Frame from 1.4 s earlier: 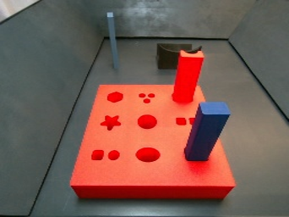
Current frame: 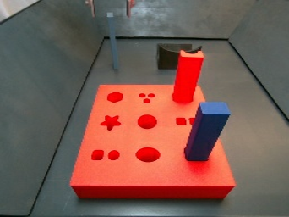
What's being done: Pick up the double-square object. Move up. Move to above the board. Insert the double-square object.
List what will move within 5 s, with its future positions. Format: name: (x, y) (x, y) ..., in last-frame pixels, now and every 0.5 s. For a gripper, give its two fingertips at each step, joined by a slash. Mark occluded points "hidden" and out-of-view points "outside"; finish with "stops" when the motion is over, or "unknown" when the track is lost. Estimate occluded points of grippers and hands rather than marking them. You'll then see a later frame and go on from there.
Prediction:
grey-blue double-square peg: (113, 41) (112, 42) (112, 42) (112, 40) (112, 27) (112, 14) (114, 4) (116, 2) (123, 6) (132, 9) (142, 11)
gripper: (128, 17)/(98, 17) (122, 28)/(104, 28) (120, 28)/(107, 28) (119, 28)/(105, 28) (118, 12)/(104, 12) outside outside outside outside outside outside

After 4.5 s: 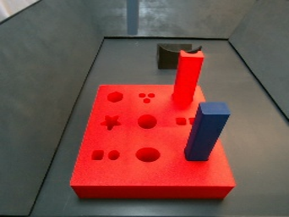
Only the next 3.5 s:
grey-blue double-square peg: (132, 9) (142, 11) (163, 25) (174, 41) (177, 60) (181, 73) (193, 78) (194, 90)
gripper: outside outside outside (194, 14)/(170, 9) (193, 41)/(176, 33) (192, 60)/(183, 50) (208, 70)/(200, 57) (208, 80)/(203, 67)

